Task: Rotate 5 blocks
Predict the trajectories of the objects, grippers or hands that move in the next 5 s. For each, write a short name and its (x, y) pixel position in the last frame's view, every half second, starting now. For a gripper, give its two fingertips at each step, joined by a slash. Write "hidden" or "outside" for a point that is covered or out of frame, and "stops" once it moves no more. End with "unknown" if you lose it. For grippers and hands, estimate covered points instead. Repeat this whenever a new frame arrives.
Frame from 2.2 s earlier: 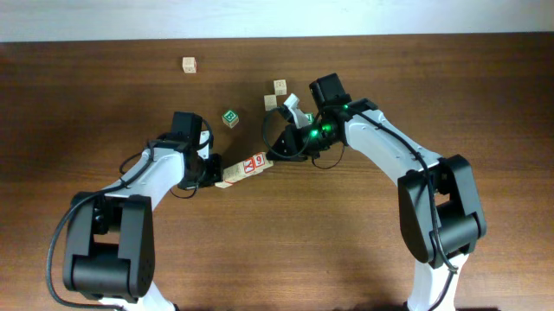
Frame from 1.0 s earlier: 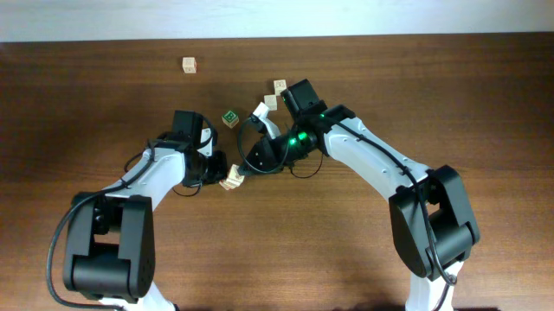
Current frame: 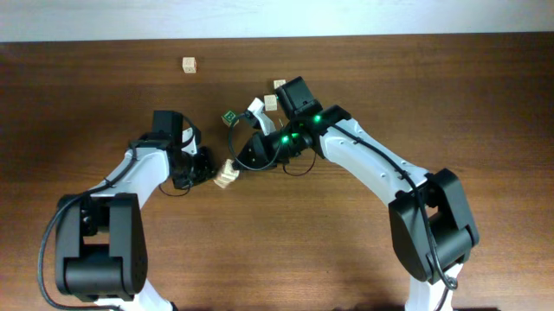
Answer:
robot's left gripper: (211, 173)/(211, 173) (191, 171)/(191, 171) (191, 172)/(191, 172) (191, 172)/(191, 172) (194, 171)/(194, 171) (200, 172)/(200, 172) (222, 169)/(222, 169) (210, 164)/(210, 164) (192, 158)/(192, 158) (181, 157)/(181, 157) (181, 157)/(181, 157)
robot's right gripper: (235, 169)/(235, 169) (247, 170)/(248, 170) (250, 169)/(250, 169) (250, 168)/(250, 168) (252, 169)/(252, 169) (239, 157)/(239, 157) (222, 172)/(222, 172) (221, 169)/(221, 169) (219, 160)/(219, 160) stops

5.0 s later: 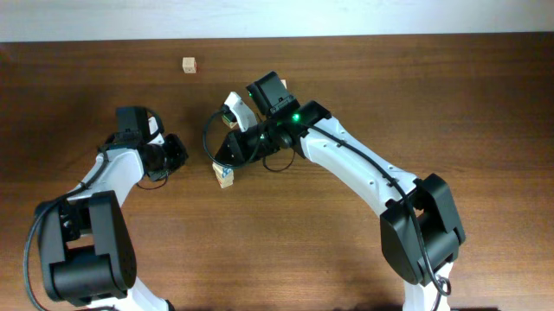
robot's left gripper: (181, 157)/(181, 157) (181, 157)/(181, 157) (181, 157)/(181, 157) (181, 157)/(181, 157) (181, 157)/(181, 157) (141, 101)/(170, 91) (131, 103)/(174, 89) stops
robot's right gripper: (218, 160)/(220, 160) (217, 160)/(220, 159) (216, 160)/(220, 159) (215, 160)/(219, 159) (214, 157)/(218, 156) (301, 101)/(333, 93) (367, 98)/(426, 79) (389, 95)/(455, 70) (408, 118)/(469, 101) (382, 190)/(430, 178) (379, 195)/(425, 184)

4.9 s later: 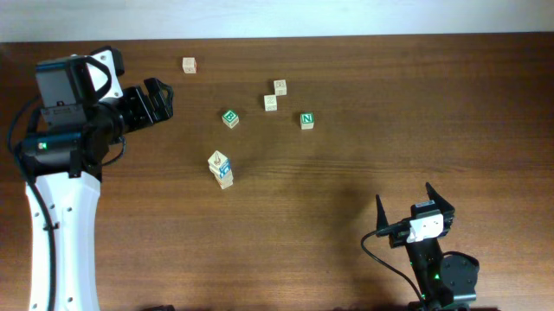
robot's left gripper: (130, 103)/(174, 90) (130, 103)/(174, 90) (129, 104)/(173, 90) (127, 139)/(178, 143) (147, 191)/(195, 199) stops

